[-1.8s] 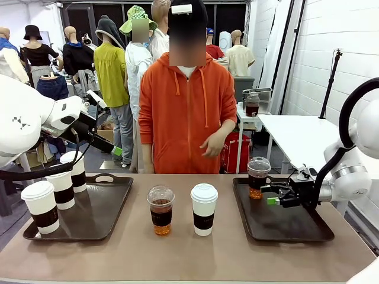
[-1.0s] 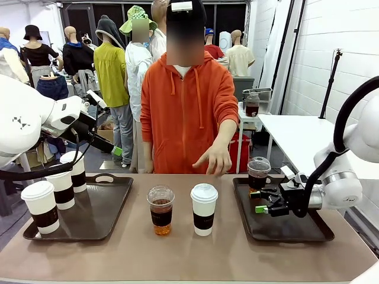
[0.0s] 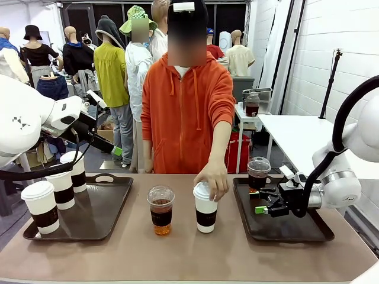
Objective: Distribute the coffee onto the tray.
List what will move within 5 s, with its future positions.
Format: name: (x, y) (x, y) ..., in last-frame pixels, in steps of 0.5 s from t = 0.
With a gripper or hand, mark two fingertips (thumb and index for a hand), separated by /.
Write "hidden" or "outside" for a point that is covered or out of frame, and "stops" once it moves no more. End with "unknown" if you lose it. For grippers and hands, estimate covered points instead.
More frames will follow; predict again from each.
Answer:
white lidded paper cup with black sleeve: (205, 206) (192, 183) (178, 159) (159, 146) (133, 149) (109, 165) (106, 171) stops
hand on the left: (152, 170)/(150, 176) (158, 155)/(156, 163) (164, 139)/(162, 149) (157, 130)/(152, 141) (132, 130)/(121, 140) (117, 152)/(95, 153) (117, 161)/(91, 158) (166, 161)/(152, 165) (163, 170)/(158, 177) (163, 171)/(160, 177) outside
hand on the right: (194, 184)/(211, 199) (184, 161)/(194, 176) (174, 139)/(176, 153) (174, 130)/(172, 142) (188, 141)/(189, 149) (212, 166)/(218, 171) (226, 175)/(230, 180) (229, 176)/(233, 182) (230, 177)/(233, 182) (229, 175)/(231, 180) outside
robot's right gripper: (249, 197)/(255, 210) (249, 197)/(255, 210) (249, 197)/(255, 210) (249, 197)/(255, 210) (245, 195)/(250, 207) (225, 194)/(227, 206) (209, 195)/(210, 208) (208, 195)/(209, 208) (203, 196)/(203, 208) (187, 201)/(187, 214) (176, 204)/(175, 217)

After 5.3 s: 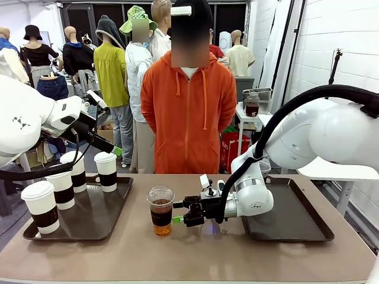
clear plastic cup of amber drink: (161, 209) (161, 209) (161, 209) (161, 209) (160, 209) (163, 205) (178, 194) (204, 188) (233, 188) (252, 190) (258, 195)
robot's right gripper: (172, 207)/(171, 220) (169, 207)/(168, 220) (164, 206)/(163, 219) (157, 207)/(156, 220) (155, 210)/(155, 221) (155, 207)/(156, 218) (171, 190)/(172, 200) (199, 189)/(201, 199) (232, 186)/(236, 196) (246, 188)/(250, 197) (252, 192)/(255, 202)

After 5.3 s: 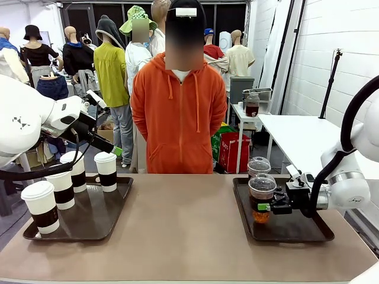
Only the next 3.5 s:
robot's right gripper: (254, 196)/(258, 206) (256, 198)/(259, 209) (256, 198)/(260, 210) (259, 199)/(262, 210) (270, 202)/(272, 213) (282, 205)/(283, 215) stops

